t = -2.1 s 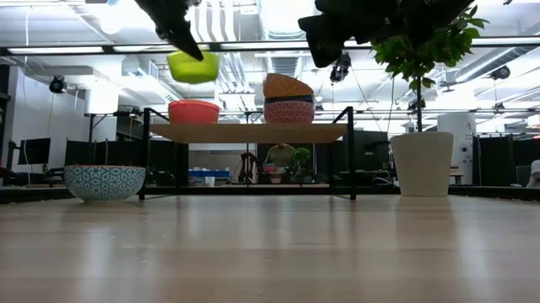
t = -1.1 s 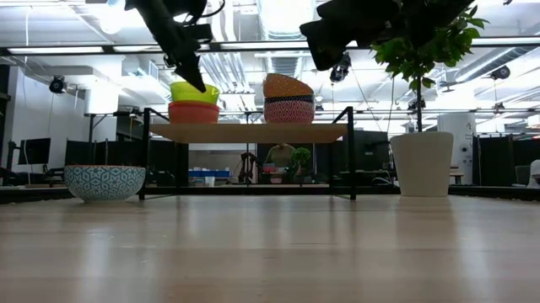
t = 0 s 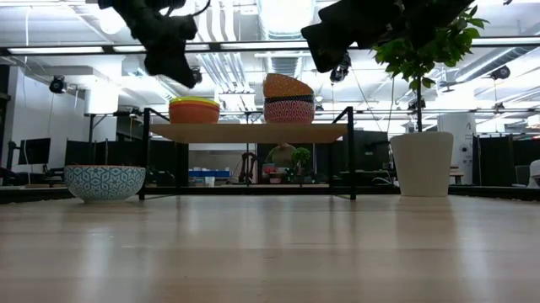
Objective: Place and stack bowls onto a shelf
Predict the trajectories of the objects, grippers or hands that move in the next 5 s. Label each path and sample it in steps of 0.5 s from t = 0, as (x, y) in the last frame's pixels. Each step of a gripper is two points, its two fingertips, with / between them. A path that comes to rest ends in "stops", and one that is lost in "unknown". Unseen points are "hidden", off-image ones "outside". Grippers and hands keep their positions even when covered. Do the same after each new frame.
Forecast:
blue and white patterned bowl: (105, 183) (105, 183) (105, 183) (105, 183) (106, 182) (119, 178) (134, 171) (156, 170) (170, 158) (215, 100) (260, 42)
robot's left gripper: (192, 87)/(193, 84) (144, 102)/(147, 99) (121, 142)/(127, 143) (119, 170)/(124, 178) (125, 183)/(129, 191) (129, 188)/(129, 188) (137, 168)/(137, 168) (157, 165)/(157, 165) (160, 165)/(160, 165) (195, 107)/(194, 107) (264, 24)/(264, 23)
robot's right gripper: (320, 18)/(306, 32) (321, 19)/(306, 32) (321, 20)/(307, 34) (323, 23)/(309, 37) (323, 24)/(309, 37) (324, 25)/(309, 38) (326, 28)/(311, 41) (330, 35)/(314, 47) (330, 36)/(315, 49) (363, 30)/(345, 45) (410, 13)/(388, 30)

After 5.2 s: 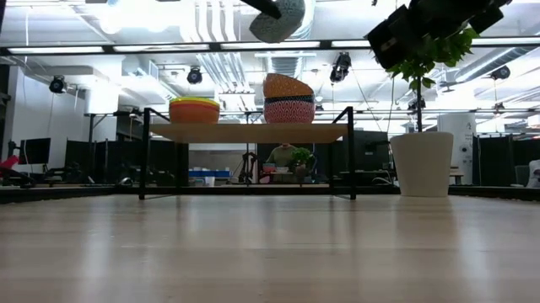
blue and white patterned bowl: (278, 19) (288, 39) (288, 63) (289, 72) (289, 78) stops
robot's left gripper: (275, 16)/(275, 16) (286, 40)/(286, 40) (288, 59)/(288, 59) (289, 68)/(290, 68) (289, 68)/(290, 69) (290, 40)/(292, 38) (280, 62)/(281, 60) (265, 18)/(263, 10) (187, 29)/(183, 23) (154, 47)/(151, 43) (145, 66)/(143, 64)
robot's right gripper: (415, 9)/(392, 26) (413, 13)/(391, 30) (413, 14)/(391, 31) (413, 14)/(391, 31) (413, 14)/(391, 31) (412, 13)/(390, 30) (410, 12)/(388, 28) (372, 19)/(356, 29) (366, 65)/(358, 70) (371, 76)/(365, 80) (383, 71)/(378, 74)

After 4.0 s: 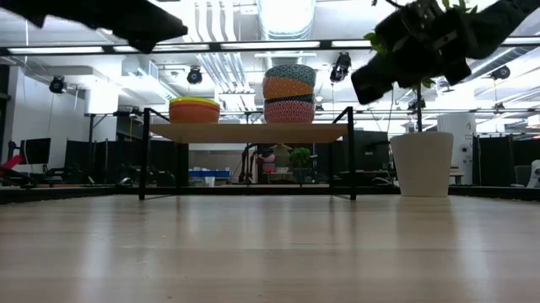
robot's left gripper: (187, 29)/(183, 23) (154, 47)/(151, 43) (145, 66)/(143, 64) (145, 79)/(142, 77) (151, 92)/(149, 90) (152, 110)/(151, 109) (152, 116)/(151, 115) stops
robot's right gripper: (366, 65)/(358, 70) (371, 76)/(365, 80) (383, 71)/(378, 74) (413, 77)/(408, 80) (424, 50)/(423, 50) (414, 67)/(414, 67) (400, 84)/(400, 84) (415, 54)/(415, 54) (436, 41)/(435, 41) (436, 41)/(436, 41) (434, 46)/(434, 46)

